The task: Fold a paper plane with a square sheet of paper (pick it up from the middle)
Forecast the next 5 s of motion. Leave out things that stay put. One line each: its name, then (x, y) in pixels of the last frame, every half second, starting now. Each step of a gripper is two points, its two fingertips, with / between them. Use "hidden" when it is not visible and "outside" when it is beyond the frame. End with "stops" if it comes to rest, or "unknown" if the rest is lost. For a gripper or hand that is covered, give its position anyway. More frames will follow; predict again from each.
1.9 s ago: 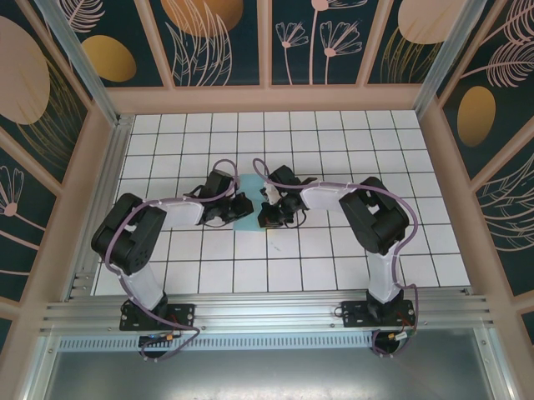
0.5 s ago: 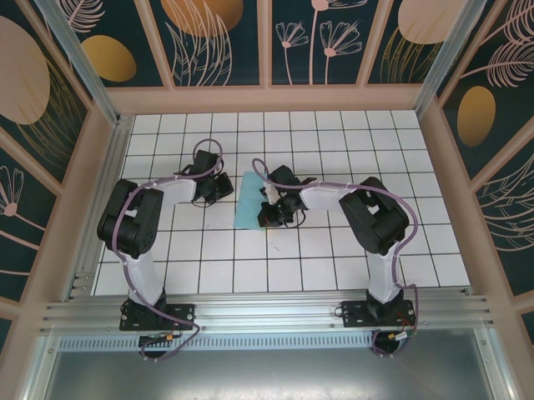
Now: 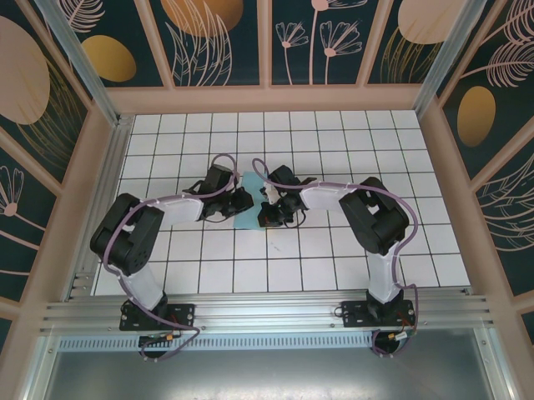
light blue paper sheet: (253, 200) (253, 200) (253, 200) (253, 200) (253, 200) (254, 198) (253, 191) stops
robot's left gripper: (250, 204)/(252, 203) (249, 208)/(250, 207) (248, 207)/(250, 206) (239, 194)/(246, 189) (229, 211)/(238, 204) (226, 219)/(236, 210) (235, 220)/(243, 208) (248, 217)/(250, 203) (253, 212)/(253, 196) (255, 206)/(254, 195) (252, 206)/(252, 199)
robot's right gripper: (262, 227)/(262, 227) (263, 227)/(263, 227) (275, 233)/(276, 233) (263, 197)/(269, 198) (257, 203)/(265, 203) (259, 202)/(260, 202) (257, 186)/(258, 187) (256, 183)/(257, 184) (257, 184)/(257, 185) (258, 189)/(259, 189) (261, 191)/(262, 192)

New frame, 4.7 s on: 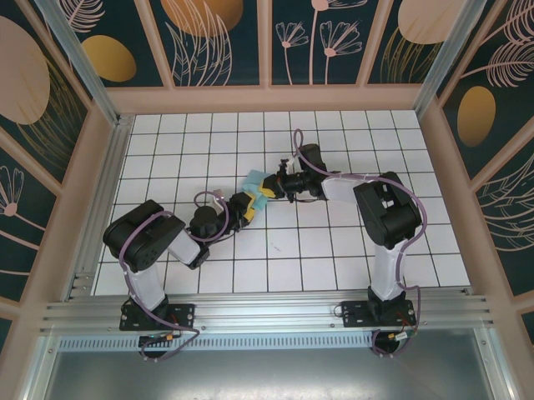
light blue paper sheet: (253, 193) (252, 192) (252, 192) (240, 158) (215, 169) (256, 192) (262, 200) (263, 203) (260, 204) stops
robot's left gripper: (255, 205)/(254, 196) (252, 205)/(252, 200) (252, 203)/(252, 202) (237, 172)/(238, 171) (215, 186)/(217, 187) (266, 211)/(269, 213) (264, 210)/(283, 215) (246, 217)/(257, 212) (246, 212)/(256, 207) (242, 218)/(251, 213) (240, 223)/(246, 219)
robot's right gripper: (259, 189)/(259, 190) (262, 193)/(263, 195) (264, 189)/(270, 198) (292, 166)/(304, 177) (312, 172)/(323, 185) (328, 170)/(338, 183) (317, 179)/(329, 190) (284, 204)/(298, 209) (274, 215)/(286, 218) (264, 221)/(277, 225) (269, 215)/(283, 221)

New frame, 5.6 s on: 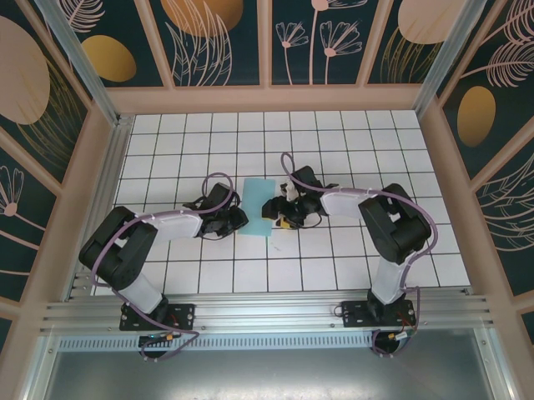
light blue paper sheet: (257, 206) (258, 205) (259, 205) (261, 207) (264, 210) stops
robot's left gripper: (239, 225)/(244, 222) (240, 224)/(245, 221) (240, 224)/(245, 221) (242, 215)/(250, 211) (257, 210)/(260, 209) stops
robot's right gripper: (263, 217)/(277, 224) (260, 219)/(272, 225) (262, 228)/(269, 231) (271, 229)/(272, 229) (281, 241)/(282, 242) (273, 228)/(274, 228) (266, 224)/(266, 224) (262, 225)/(263, 225) stops

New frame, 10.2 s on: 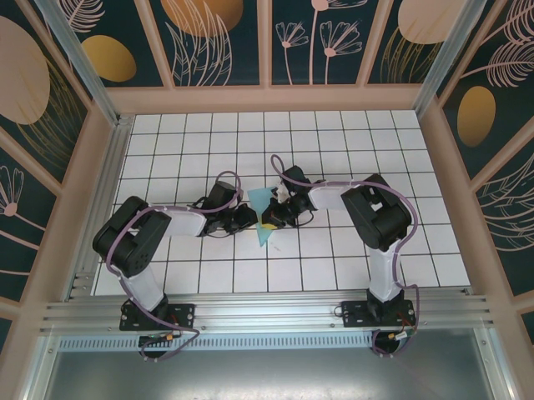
robot's right gripper: (262, 226)/(263, 227) (261, 225)/(263, 226) (263, 229)/(264, 229) (264, 232)/(266, 232) (264, 232)/(265, 233) (260, 240)/(261, 240) (259, 241)/(260, 242) (259, 240)/(261, 241) (268, 215)/(270, 215) (269, 223)/(271, 224) (274, 218)/(276, 219)

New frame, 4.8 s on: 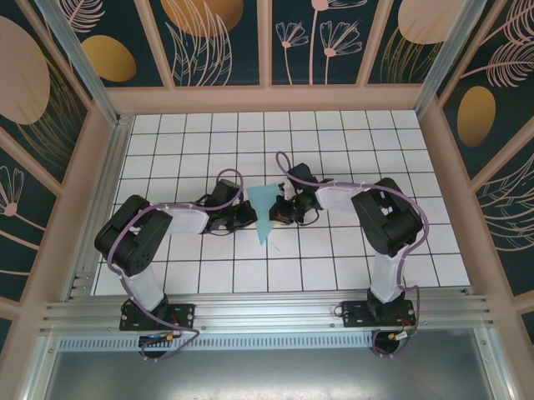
robot's left gripper: (255, 219)/(255, 219) (254, 219)/(255, 219) (254, 219)/(255, 218) (247, 206)/(250, 204) (259, 221)/(261, 221) (258, 219)/(259, 218) (258, 218)/(259, 218) (258, 218)/(258, 218) (258, 219)/(258, 218) (263, 228)/(264, 228) (261, 238)/(261, 238)
robot's right gripper: (270, 220)/(271, 221) (274, 218)/(275, 218) (279, 212)/(280, 212) (279, 212)/(280, 213) (278, 213)/(279, 213) (279, 211)/(280, 212) (285, 199)/(286, 199) (269, 228)/(269, 228) stops

